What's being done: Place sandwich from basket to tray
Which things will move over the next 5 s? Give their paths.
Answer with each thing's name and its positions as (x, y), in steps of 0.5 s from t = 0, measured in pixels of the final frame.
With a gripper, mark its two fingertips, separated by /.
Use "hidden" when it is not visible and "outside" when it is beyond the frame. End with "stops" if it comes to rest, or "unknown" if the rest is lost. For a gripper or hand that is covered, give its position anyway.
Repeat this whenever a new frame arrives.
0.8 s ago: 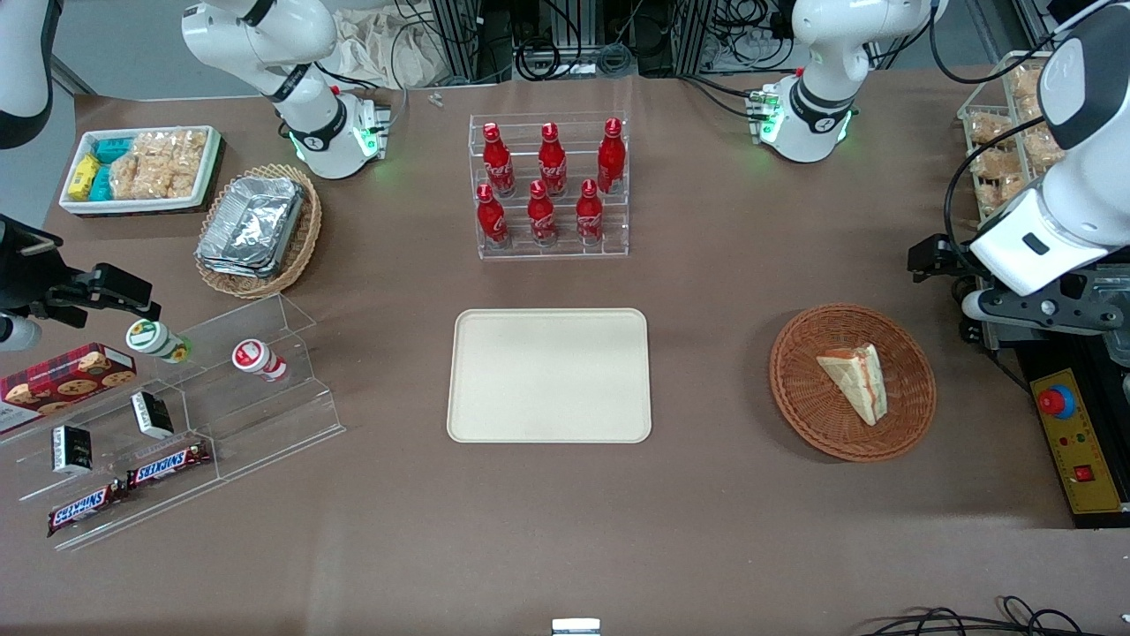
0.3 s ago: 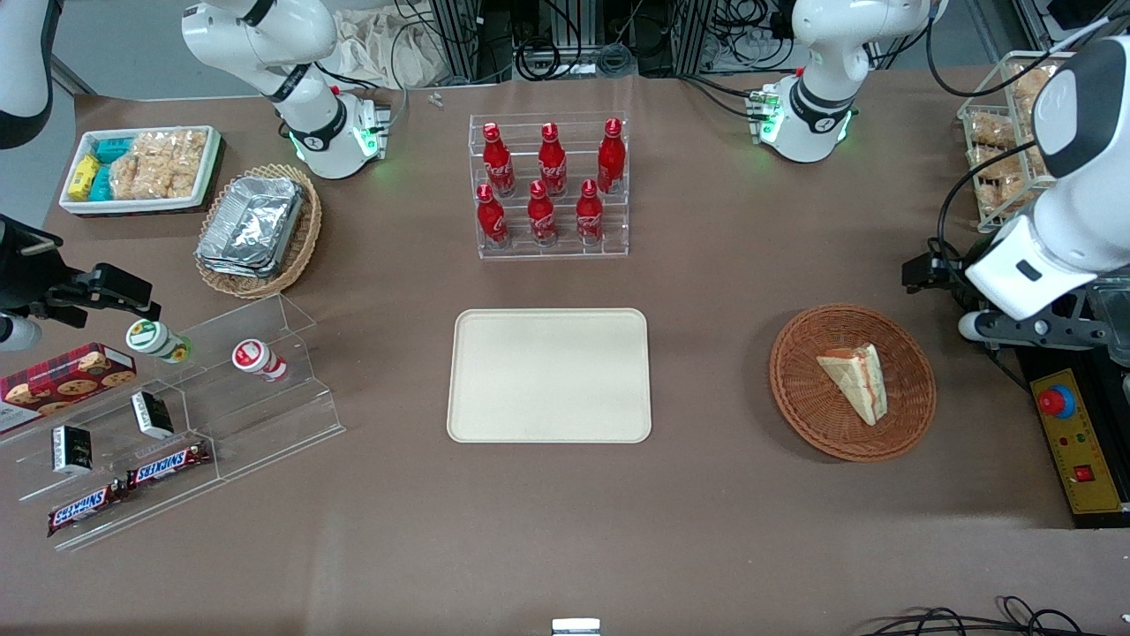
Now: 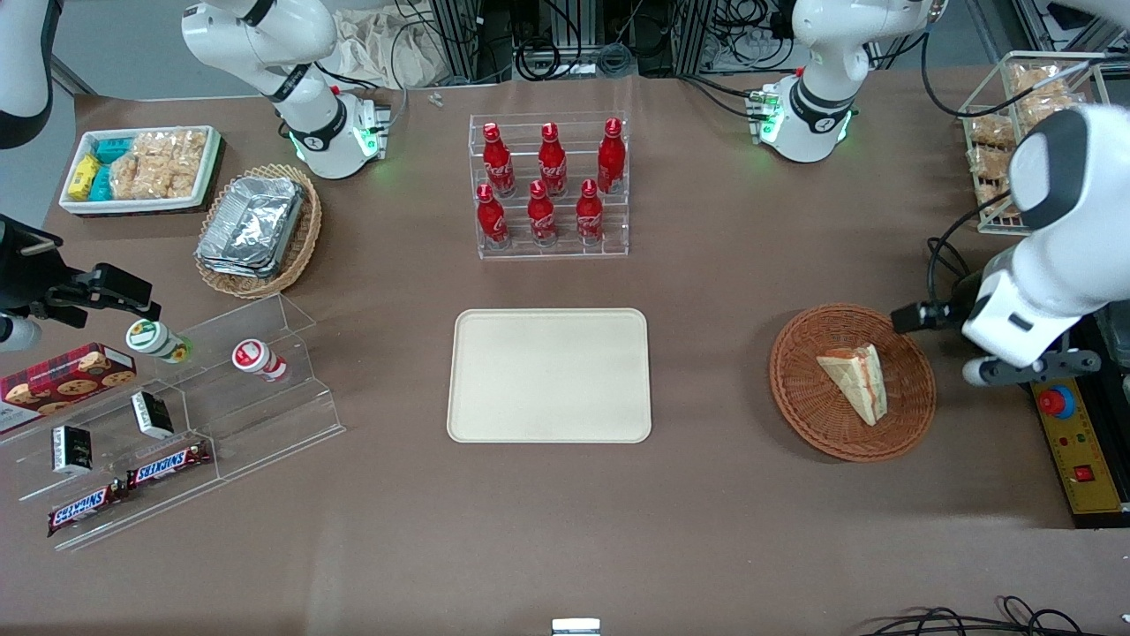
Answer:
wrapped triangular sandwich: (856, 380) (856, 380) (856, 380) (856, 380) (856, 380) (863, 377) (875, 371) (827, 338) (717, 350) hidden hidden
gripper: (900, 335)/(962, 328) (871, 377)/(916, 350) (853, 394)/(891, 364) (857, 389)/(895, 360) (846, 390)/(882, 362) (847, 388)/(868, 371) (870, 374)/(880, 366) (841, 334)/(851, 328) (713, 340)/(725, 337) (662, 372)/(672, 371) (630, 363)/(639, 362)

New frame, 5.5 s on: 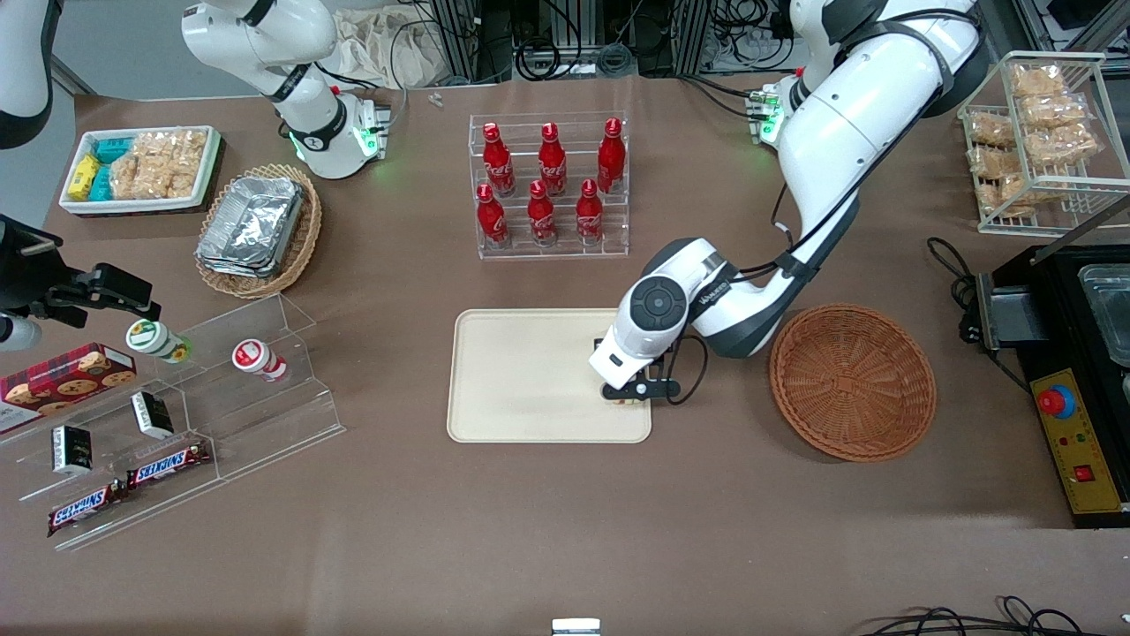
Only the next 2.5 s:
gripper: (622, 360)/(633, 360) (602, 362)/(645, 359) (645, 371)/(698, 358) (760, 372)/(812, 345) (891, 336)/(951, 321) (911, 303)/(978, 301)

